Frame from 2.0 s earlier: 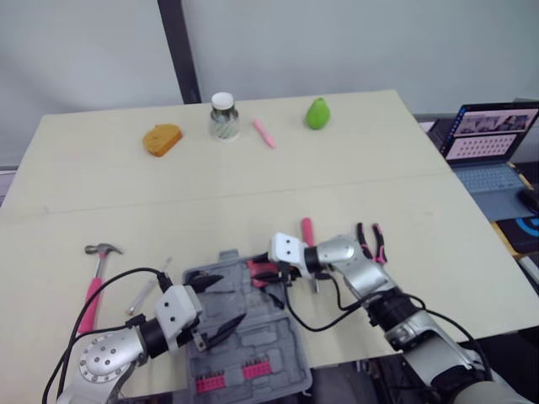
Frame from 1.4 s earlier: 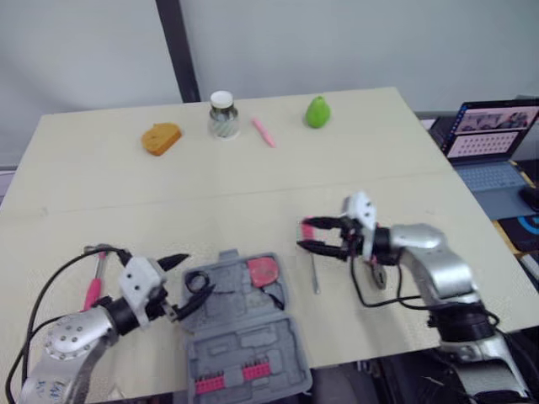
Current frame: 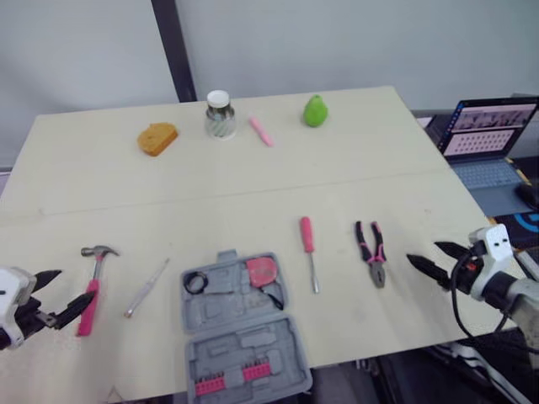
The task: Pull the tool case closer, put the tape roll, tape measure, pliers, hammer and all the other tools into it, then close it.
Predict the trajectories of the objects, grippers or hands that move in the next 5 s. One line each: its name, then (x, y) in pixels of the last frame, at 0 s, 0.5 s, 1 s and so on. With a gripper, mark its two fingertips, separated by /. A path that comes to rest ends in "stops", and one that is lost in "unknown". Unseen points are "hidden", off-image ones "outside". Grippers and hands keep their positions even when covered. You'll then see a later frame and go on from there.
grey plastic tool case: (243, 328) (245, 329) (251, 326) stops
pink and black pliers: (372, 254) (375, 256) (384, 259) (389, 261) stops
clear tester screwdriver: (147, 288) (150, 287) (159, 279) (165, 276) stops
left gripper: (62, 271)/(96, 291) (62, 275)/(97, 294) (58, 273)/(94, 290) (63, 272)/(99, 288) (66, 271)/(102, 287) (86, 267)/(120, 286) (119, 263)/(149, 285) (224, 270)/(237, 313) (253, 270)/(262, 316) (260, 270)/(269, 316) (261, 271)/(270, 317)
right gripper: (434, 243)/(406, 255) (456, 240)/(423, 249) (457, 240)/(424, 248) (454, 236)/(421, 246) (452, 236)/(420, 246) (443, 240)/(411, 249) (428, 246)/(397, 253) (405, 268)/(378, 269) (398, 277)/(369, 275) (399, 275)/(373, 274) (397, 275)/(385, 274)

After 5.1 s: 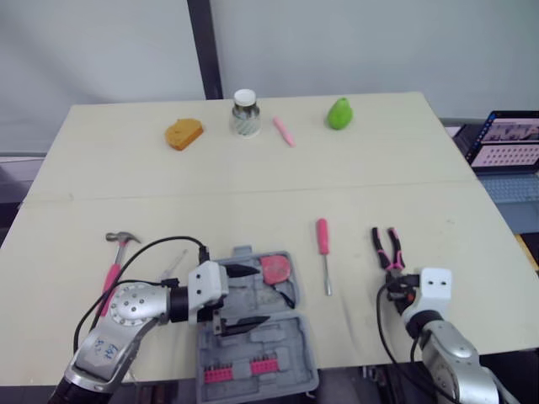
pink and black pliers: (390, 260) (348, 256) (296, 268) (250, 293) (239, 296) (236, 299) (233, 302) (232, 304) stops
clear tester screwdriver: (165, 276) (163, 277) (160, 278) (157, 279) (155, 280) (152, 282) stops
left gripper: (261, 271)/(270, 317) (210, 291)/(225, 336) (172, 315)/(194, 358) (162, 331)/(189, 373) (161, 326)/(190, 366) (159, 322)/(189, 359) (158, 319)/(189, 357) (159, 316)/(190, 353) (161, 314)/(191, 350) stops
right gripper: (396, 275)/(387, 274) (362, 259)/(358, 269) (316, 261)/(315, 276) (270, 280)/(270, 293) (257, 286)/(257, 298) (253, 290)/(253, 302) (249, 294)/(249, 307) (240, 281)/(243, 303) (227, 277)/(229, 292) (220, 289)/(221, 293) (218, 292)/(219, 296)

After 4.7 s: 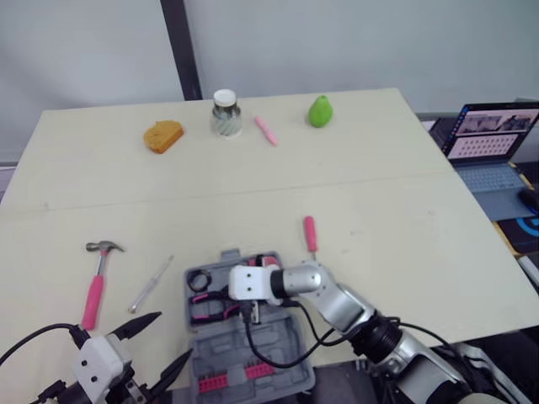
grey plastic tool case: (246, 328) (246, 329) (247, 331) (246, 331) (244, 331) (241, 331) (241, 331) (244, 330) (248, 328) (256, 325) (257, 324)
pink and black pliers: (231, 306) (231, 307) (231, 308) (231, 309) (229, 308) (225, 309) (226, 309) (229, 307) (233, 305) (244, 300) (246, 299)
clear tester screwdriver: (152, 284) (152, 286) (153, 287) (153, 289) (149, 290) (143, 292) (144, 292) (149, 289) (155, 284) (170, 274) (172, 272)
left gripper: (162, 312)/(193, 348) (163, 311)/(194, 347) (164, 310)/(195, 345) (156, 305)/(186, 338) (97, 292)/(129, 313) (13, 306)/(54, 316) (10, 300)/(51, 311) (17, 291)/(58, 302) (24, 287)/(65, 299) (29, 284)/(69, 296) (31, 282)/(71, 294)
right gripper: (218, 291)/(219, 295) (218, 293)/(219, 297) (218, 295)/(218, 299) (235, 286)/(235, 290) (326, 245)/(321, 255) (413, 250)/(394, 273) (415, 246)/(395, 268) (413, 243)/(392, 263) (413, 245)/(392, 265) stops

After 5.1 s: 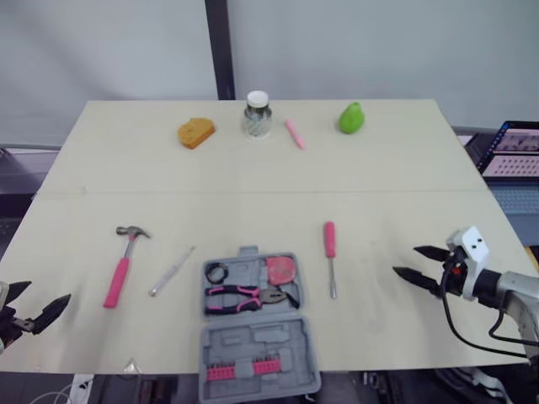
grey plastic tool case: (257, 324) (255, 324) (257, 324) (255, 317) (256, 290) (257, 281) (258, 283) (259, 285) stops
pink and black pliers: (245, 299) (244, 299) (246, 299) (246, 291) (249, 266) (250, 259) (251, 261) stops
left gripper: (32, 282)/(72, 294) (158, 296)/(168, 311) (187, 315)/(191, 323) (207, 312)/(208, 316) (214, 281)/(214, 284) (215, 274)/(216, 276) (216, 277)/(217, 279) stops
right gripper: (413, 248)/(392, 268) (358, 279)/(355, 290) (323, 298)/(322, 304) (298, 306)/(298, 309) (296, 282)/(296, 285) (297, 274)/(297, 276) (298, 275)/(298, 278) (299, 276)/(299, 279) stops

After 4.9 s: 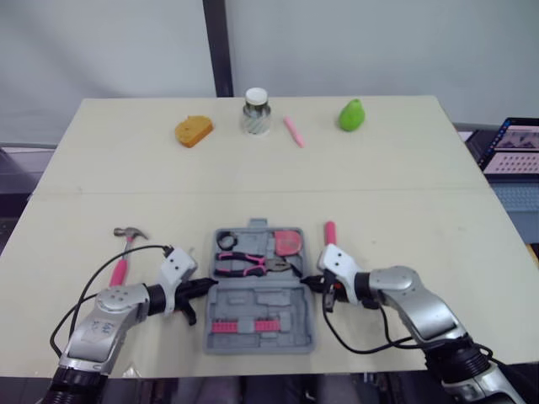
grey plastic tool case: (259, 288) (259, 288) (259, 288) (257, 289) (257, 289) (257, 289) (257, 290) (256, 290) (256, 290) (264, 292) (271, 293)
pink and black pliers: (252, 264) (252, 265) (252, 265) (250, 266) (250, 266) (250, 267) (250, 267) (250, 267) (249, 267) (257, 268) (264, 269)
clear tester screwdriver: (170, 273) (170, 273) (170, 273) (168, 275) (168, 276) (168, 276) (168, 276) (166, 275) (165, 274) (196, 272) (227, 274)
left gripper: (217, 280)/(218, 283) (217, 281)/(218, 284) (209, 278)/(210, 280) (82, 268)/(108, 279) (103, 266)/(129, 280) (125, 264)/(150, 281) (147, 263)/(172, 282) (155, 266)/(171, 278) (163, 270)/(170, 274) (194, 268)/(198, 274) (224, 271)/(227, 279)
right gripper: (300, 279)/(300, 282) (300, 280)/(300, 283) (307, 279)/(307, 282) (408, 246)/(398, 257) (370, 240)/(364, 263) (332, 235)/(330, 270) (293, 229)/(296, 276) (293, 228)/(296, 274) (294, 227)/(297, 273) (309, 251)/(313, 297) (323, 271)/(326, 316)

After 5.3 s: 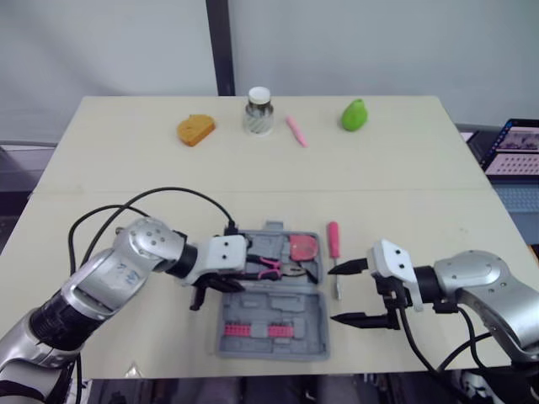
clear tester screwdriver: (245, 286) (263, 291) (269, 294) (269, 294) (271, 295) stops
left gripper: (243, 286)/(245, 290) (260, 290)/(261, 295) (269, 292)/(271, 298) (270, 291)/(271, 298) (273, 292)/(275, 301) (276, 292)/(277, 305) (279, 292)/(279, 306) (277, 290)/(277, 298) (277, 292)/(277, 295) (279, 296)/(279, 300) (277, 292)/(277, 295)
right gripper: (328, 272)/(330, 317) (329, 272)/(331, 317) (331, 270)/(332, 315) (332, 272)/(333, 316) (332, 273)/(333, 318) (332, 274)/(332, 319) (333, 271)/(333, 315) (337, 261)/(335, 305) stops

